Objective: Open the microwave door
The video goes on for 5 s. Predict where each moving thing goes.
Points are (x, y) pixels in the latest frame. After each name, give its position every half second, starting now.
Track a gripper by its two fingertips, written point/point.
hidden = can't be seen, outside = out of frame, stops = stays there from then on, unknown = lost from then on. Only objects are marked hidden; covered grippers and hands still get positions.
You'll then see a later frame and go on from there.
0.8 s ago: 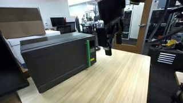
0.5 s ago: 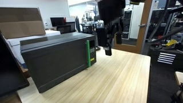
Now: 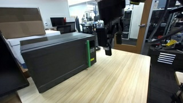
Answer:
black microwave door with green handle: (60, 62) (60, 62) (60, 62) (60, 62) (60, 62) (60, 62) (60, 62) (61, 64) (62, 67) stops
black robot gripper: (108, 55)/(119, 43) (103, 54)/(113, 45) (97, 53)/(107, 46) (93, 53)/(101, 48) (88, 55)/(96, 50) (86, 54)/(92, 51) (87, 54)/(90, 52) (91, 58)/(94, 56) (104, 76)/(108, 71) (108, 72)/(116, 62) (99, 48)/(112, 39)

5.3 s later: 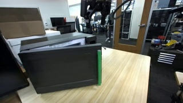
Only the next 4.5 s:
black microwave door with green handle: (63, 69) (63, 69) (63, 70) (62, 74) (61, 79) (60, 81) (59, 82) (57, 83) (52, 85) (53, 85)
black robot gripper: (88, 28)/(103, 25) (86, 41)/(94, 39) (85, 52)/(86, 52) (87, 53)/(88, 52) (89, 54)/(91, 53) (89, 55)/(91, 54) (84, 64)/(86, 63) (78, 75)/(80, 74) (75, 82)/(78, 80) (85, 58)/(88, 57)

